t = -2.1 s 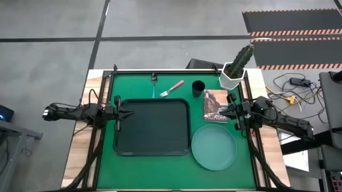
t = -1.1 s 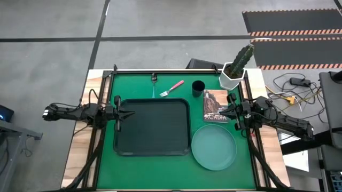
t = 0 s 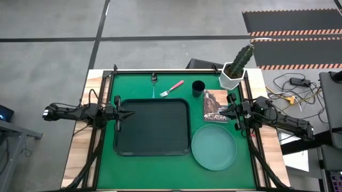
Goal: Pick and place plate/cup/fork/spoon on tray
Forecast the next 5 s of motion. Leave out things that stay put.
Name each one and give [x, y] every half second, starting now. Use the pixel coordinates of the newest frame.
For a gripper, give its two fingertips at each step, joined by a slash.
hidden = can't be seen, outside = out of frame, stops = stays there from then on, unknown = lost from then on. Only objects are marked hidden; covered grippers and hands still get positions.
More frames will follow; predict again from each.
left gripper: [135, 112]/[135, 113] [133, 110]/[133, 111] [130, 109]/[130, 111] [128, 109]/[128, 111] [128, 108]/[128, 109] [128, 107]/[128, 108] [131, 106]/[131, 107] [153, 106]/[153, 107] [176, 106]/[176, 107] [190, 95]/[190, 97] [198, 91]/[198, 93]
right gripper: [219, 113]/[219, 112] [219, 113]/[219, 112] [219, 113]/[219, 112] [219, 113]/[219, 112] [219, 113]/[219, 112] [220, 110]/[220, 109] [221, 101]/[221, 100] [223, 99]/[223, 98] [226, 97]/[226, 95] [228, 97]/[228, 96] [228, 99]/[228, 98]

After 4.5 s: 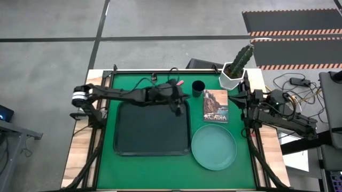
dark cup: [198, 89] [198, 89] [198, 89] [198, 89] [199, 89] [199, 89] [198, 89] [193, 87] [178, 91] [158, 96] [138, 102]
left gripper: [190, 95]/[190, 97] [198, 91]/[198, 93] [198, 89]/[198, 94] [198, 88]/[197, 95] [198, 89]/[197, 95] [197, 90]/[197, 94] [196, 90]/[195, 93] [191, 88]/[191, 91] [176, 92]/[175, 95] [156, 98]/[156, 101] [137, 103]/[136, 106]

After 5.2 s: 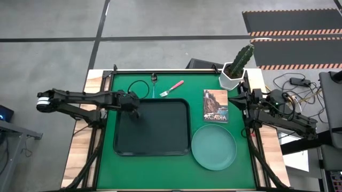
left gripper: [129, 106]/[128, 108] [128, 106]/[127, 109] [135, 102]/[135, 106] [149, 97]/[149, 101] [162, 92]/[163, 96] [161, 92]/[162, 97] [158, 93]/[159, 98] [154, 93]/[154, 98] [151, 92]/[152, 97] [147, 90]/[150, 94] [143, 87]/[146, 91]
right gripper: [228, 99]/[228, 98] [228, 99]/[228, 98] [228, 99]/[228, 98] [227, 99]/[227, 98] [227, 99]/[227, 98] [215, 91]/[215, 90] [196, 88]/[196, 87] [178, 86]/[178, 84] [168, 82]/[168, 77] [166, 83]/[163, 76] [167, 85]/[160, 79]

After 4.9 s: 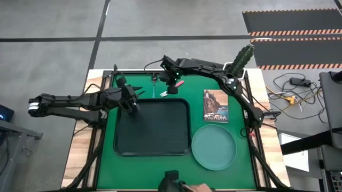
pink-handled fork: [172, 89] [172, 89] [172, 89] [172, 87] [172, 83] [173, 92] [173, 115] [171, 126] stops
left gripper: [143, 87]/[146, 91] [142, 87]/[144, 91] [140, 86]/[142, 90] [139, 86]/[141, 90] [139, 86]/[142, 90] [139, 87]/[142, 90] [140, 87]/[142, 91] [140, 87]/[143, 90] [142, 89]/[144, 92] [148, 95]/[148, 98] [157, 107]/[158, 110]
right gripper: [166, 85]/[159, 78] [168, 86]/[164, 82] [171, 88]/[168, 85] [172, 87]/[171, 86] [172, 83]/[171, 82] [172, 91]/[172, 90] [172, 115]/[172, 113] [170, 126]/[170, 124] [171, 125]/[172, 121] [174, 123]/[176, 115] [182, 121]/[183, 113]

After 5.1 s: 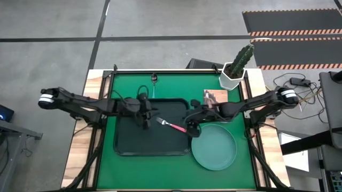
left gripper: [159, 109]/[160, 113] [161, 121]/[161, 125] [161, 123]/[161, 126] [161, 124]/[161, 125] [164, 125]/[164, 127] [163, 122]/[163, 124] [162, 120]/[162, 122] [162, 118]/[162, 120] [162, 118]/[162, 119] [162, 117]/[162, 118] [164, 115]/[164, 116]

